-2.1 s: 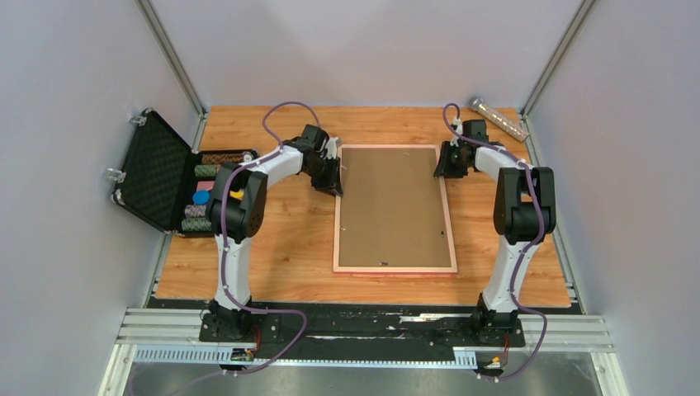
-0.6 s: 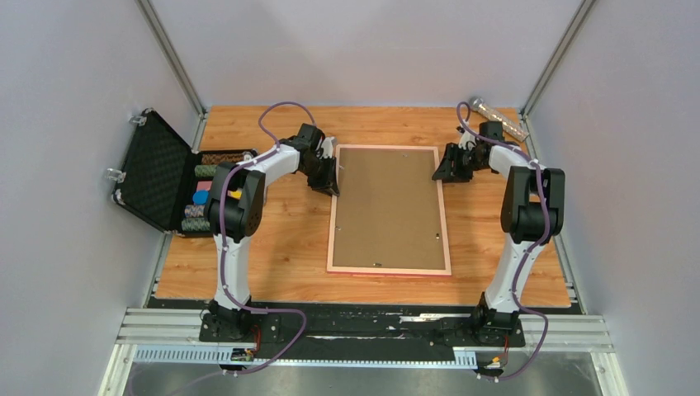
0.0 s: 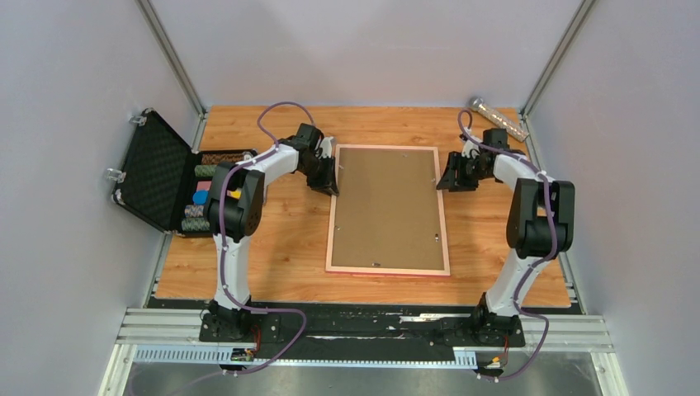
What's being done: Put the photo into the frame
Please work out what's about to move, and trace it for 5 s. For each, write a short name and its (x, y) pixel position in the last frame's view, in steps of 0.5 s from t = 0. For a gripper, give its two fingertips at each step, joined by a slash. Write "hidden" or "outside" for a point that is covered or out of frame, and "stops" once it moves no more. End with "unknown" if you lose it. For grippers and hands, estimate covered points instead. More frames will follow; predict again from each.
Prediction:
robot's right gripper: (438, 188)/(448, 189) (443, 202)/(455, 202) (446, 211)/(461, 208) (446, 222)/(462, 218) (444, 227)/(460, 222) (439, 232)/(455, 227) (434, 239)/(449, 234) (433, 235)/(446, 231) stops

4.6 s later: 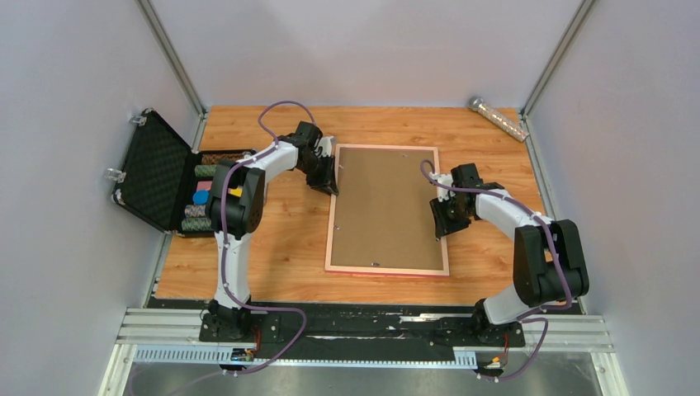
robot's left gripper: (332, 193)/(336, 193) (332, 193)/(336, 193) (330, 192)/(334, 192) (330, 192)/(334, 192) (330, 192)/(334, 192) (330, 192)/(334, 192) (330, 192)/(334, 192) (330, 192)/(334, 192) (322, 190)/(335, 190) (307, 189)/(328, 192) (299, 178)/(321, 186)
robot's right gripper: (437, 235)/(444, 233) (437, 235)/(444, 232) (434, 237)/(441, 232) (431, 239)/(441, 231) (431, 239)/(441, 230) (436, 217)/(450, 211) (433, 207)/(446, 206) (433, 208)/(441, 208) (434, 203)/(437, 203) (434, 194)/(437, 193) (430, 179)/(432, 177)

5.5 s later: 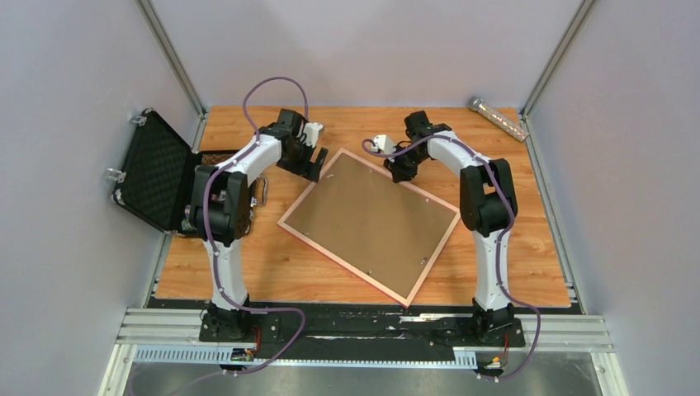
robot's left gripper: (295, 171)/(317, 180) (300, 181)/(319, 189) (306, 177)/(323, 182) stops

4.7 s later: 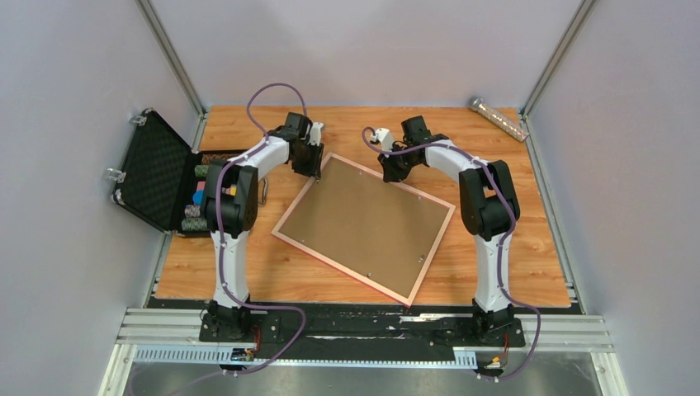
wooden picture frame: (364, 222) (364, 222) (365, 221) (365, 221) (365, 221) (365, 221) (365, 221) (367, 222) (374, 226) (377, 226) (381, 225)
robot's left gripper: (311, 176)/(319, 177) (312, 176)/(318, 177) (309, 175)/(317, 177) (300, 178)/(319, 181) (296, 183)/(315, 186) (299, 187)/(313, 189) (300, 188)/(313, 190) (301, 189)/(313, 191) (302, 194)/(312, 196) (299, 198)/(310, 200) (295, 194)/(310, 198)
robot's right gripper: (387, 180)/(388, 178) (387, 180)/(388, 178) (387, 179)/(388, 177) (387, 179)/(389, 175) (398, 183)/(407, 174) (439, 201)/(453, 195) (442, 220)/(455, 217) (443, 220)/(451, 219) (444, 205)/(448, 205) (448, 196)/(452, 196) (451, 192)/(454, 192)

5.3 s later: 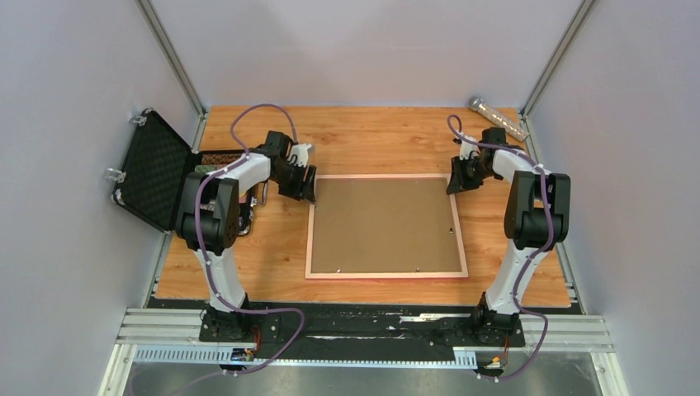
robot's right gripper: (448, 192)/(451, 192) (446, 195)/(451, 195) (445, 198)/(457, 196) (448, 224)/(461, 221) (448, 233)/(459, 230) stops

